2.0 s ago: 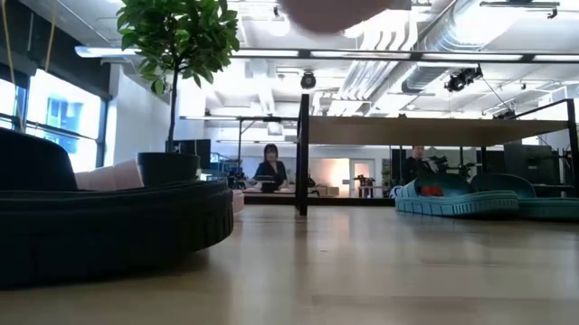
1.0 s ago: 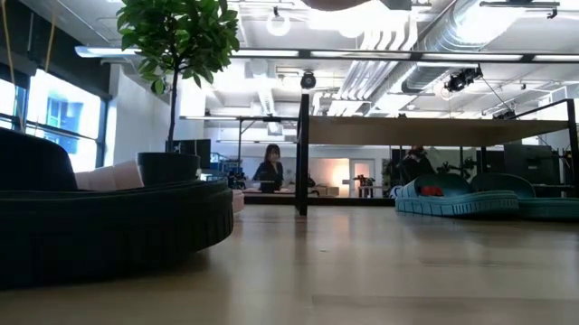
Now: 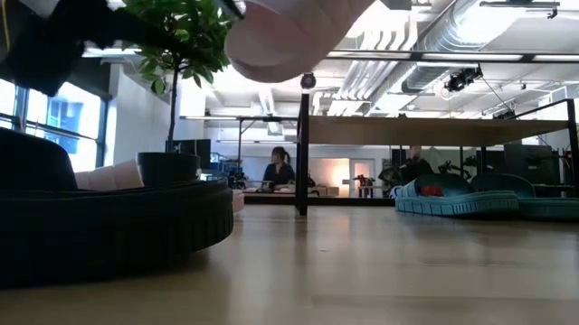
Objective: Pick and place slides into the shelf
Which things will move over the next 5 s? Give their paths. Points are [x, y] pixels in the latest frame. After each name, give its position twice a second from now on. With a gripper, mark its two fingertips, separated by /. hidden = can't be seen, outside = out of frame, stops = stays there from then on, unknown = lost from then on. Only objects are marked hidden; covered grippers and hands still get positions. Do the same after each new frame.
pink slide sandal: [300, 23] [293, 21] [296, 19] [305, 16] [305, 8] [297, 14] [315, 22] [370, 19] [429, 20] [459, 36] [468, 34]
robot's left gripper: [243, 18]/[219, 56] [251, 46]/[226, 79] [262, 42]/[242, 73] [269, 54]/[267, 57] [249, 16]/[248, 18] outside outside outside outside outside outside
robot's right gripper: outside outside outside outside outside outside outside [510, 90]/[498, 76] outside outside [574, 63]/[562, 52]

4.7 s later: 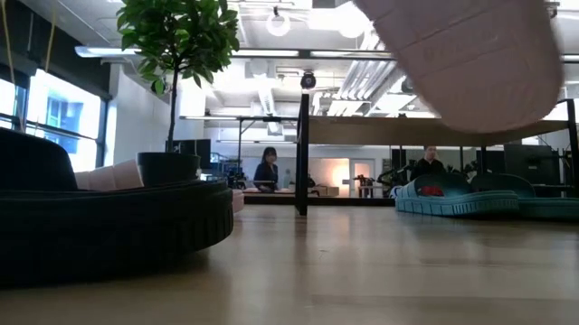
pink slide sandal: [463, 43] [470, 27] [469, 31] [481, 28] [484, 26] [484, 69] [484, 124] [479, 170] [457, 179] [460, 181] [454, 181]
robot's left gripper: outside outside outside outside outside outside [210, 21]/[163, 18] [232, 114]/[197, 124] [378, 63]/[369, 76] [391, 141]/[388, 156] [400, 136]/[398, 150]
robot's right gripper: outside outside/[572, 34] outside/[551, 26] [518, 91]/[499, 63] [512, 81]/[510, 78] [551, 116]/[548, 113] outside outside outside [577, 196]/[576, 192] [566, 198]/[564, 194]

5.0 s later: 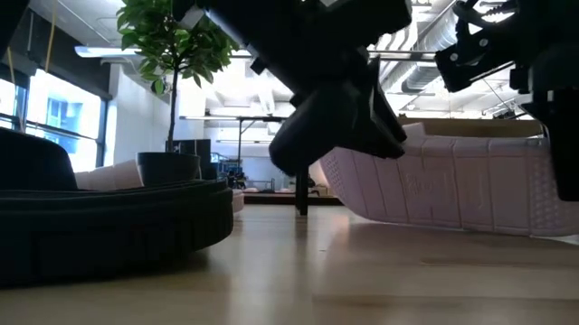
pink slide sandal: [454, 181] [450, 188] [446, 195] [441, 202] stops
black slide sandal: [95, 215] [93, 215] [91, 214] [89, 214] [77, 214] stops
robot's left gripper: [400, 136]/[398, 150] [394, 144]/[392, 159] [382, 163]/[377, 178] [361, 194]/[351, 209] [355, 203]/[346, 216] [357, 201]/[349, 215] [364, 207]/[355, 220] [365, 206]/[356, 219] [364, 205]/[355, 219] [364, 200]/[359, 211] [371, 193]/[368, 204]
robot's right gripper: [566, 198]/[564, 194] [566, 205]/[551, 192] [571, 160]/[540, 152] [565, 62]/[546, 61] outside outside outside outside outside [552, 140]/[552, 140] [551, 187]/[551, 187]

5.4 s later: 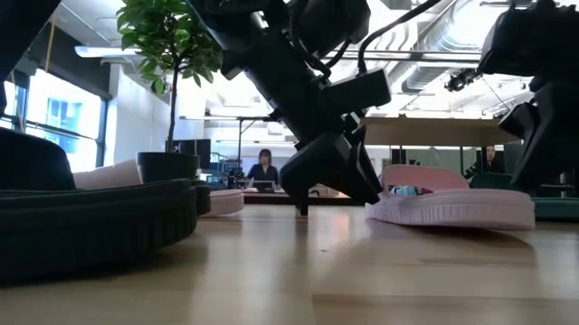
pink slide sandal: [447, 200] [447, 200] [447, 200] [440, 200] [424, 198] [415, 197] [405, 197] [395, 196] stops
robot's left gripper: [377, 187]/[375, 197] [368, 187]/[365, 197] [296, 149]/[280, 158] [270, 146]/[248, 156] [267, 147]/[246, 157] [266, 147]/[245, 158] [264, 148]/[244, 158] [262, 149]/[241, 159] [247, 115]/[231, 126] [143, 106]/[124, 113] [88, 107]/[68, 118]
robot's right gripper: [520, 188]/[520, 188] [525, 175]/[525, 175] [568, 179]/[568, 179] [485, 227]/[485, 227] [435, 227]/[435, 227] [416, 224]/[416, 224] [416, 219]/[416, 219] [411, 218]/[411, 218] [406, 189]/[406, 189] [408, 128]/[408, 128] [408, 130]/[408, 130]

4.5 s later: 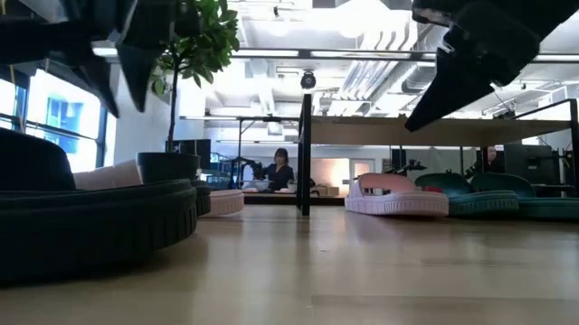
pink slide sandal: [156, 188] [156, 188] [156, 188] [153, 189] [151, 190] [153, 190] [152, 156] [148, 100] [160, 47] [232, 7] [254, 5]
black slide sandal: [77, 214] [77, 214] [77, 214] [73, 219] [69, 224] [68, 230] [70, 232] stops
black slide sandal: [98, 191] [98, 191] [98, 191] [93, 179] [90, 170] [92, 172] [96, 176] [102, 181] [107, 185] stops
robot's left gripper: [143, 106]/[124, 113] [88, 107]/[68, 118] [73, 148]/[56, 161] [86, 159]/[71, 173] [94, 157]/[79, 172] [105, 169]/[95, 178] [112, 160]/[111, 160] [116, 96]/[116, 96] outside outside outside
robot's right gripper: [408, 128]/[408, 128] [408, 130]/[408, 130] [406, 129]/[406, 128] [406, 129]/[406, 128] [404, 128]/[405, 128] [405, 129]/[405, 128] [406, 130]/[406, 129] [399, 123]/[398, 122] outside outside outside

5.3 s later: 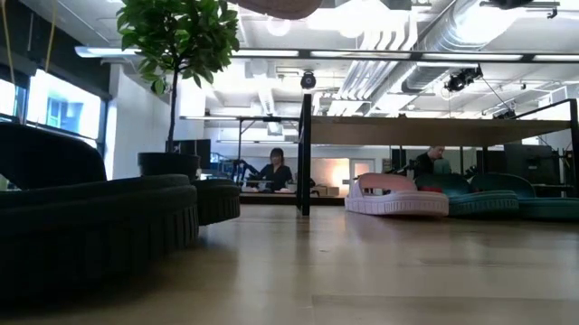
pink slide sandal: [267, 4] [262, 5] [258, 7] [282, 49] [306, 90] [413, 119] [408, 135] [387, 142] [362, 148] [348, 163] [341, 180]
wooden shelf with black frame: [440, 152] [440, 152] [440, 152] [440, 152] [440, 152] [440, 152] [439, 152] [435, 152] [431, 153] stops
robot's left gripper: outside outside outside outside outside outside outside outside/[78, 4] [107, 13]/[76, 27] [109, 32]/[78, 48] [116, 29]/[88, 46]
robot's right gripper: outside outside outside [305, 13]/[305, 11] [401, 85]/[400, 84] [487, 91]/[486, 91] [459, 108]/[459, 108] [425, 113]/[426, 113] [380, 124]/[382, 124] [363, 144]/[364, 143] [355, 180]/[356, 179]

